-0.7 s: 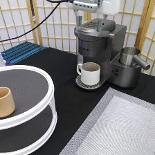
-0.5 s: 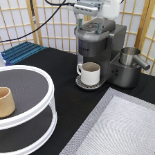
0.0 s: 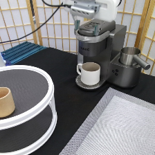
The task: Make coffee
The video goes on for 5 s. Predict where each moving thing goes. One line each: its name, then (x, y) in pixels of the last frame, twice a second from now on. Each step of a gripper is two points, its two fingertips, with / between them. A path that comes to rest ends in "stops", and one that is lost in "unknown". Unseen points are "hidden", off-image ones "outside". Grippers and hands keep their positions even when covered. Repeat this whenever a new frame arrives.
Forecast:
robot gripper: (77, 30)/(95, 35) (77, 15)/(98, 19) (78, 11)/(99, 14) (80, 17)/(97, 15) (83, 22)/(95, 16) (83, 22)/(95, 15) (83, 23)/(94, 17) (82, 28)/(92, 20) (81, 31)/(90, 23) (84, 34)/(92, 26) (83, 29)/(91, 22)

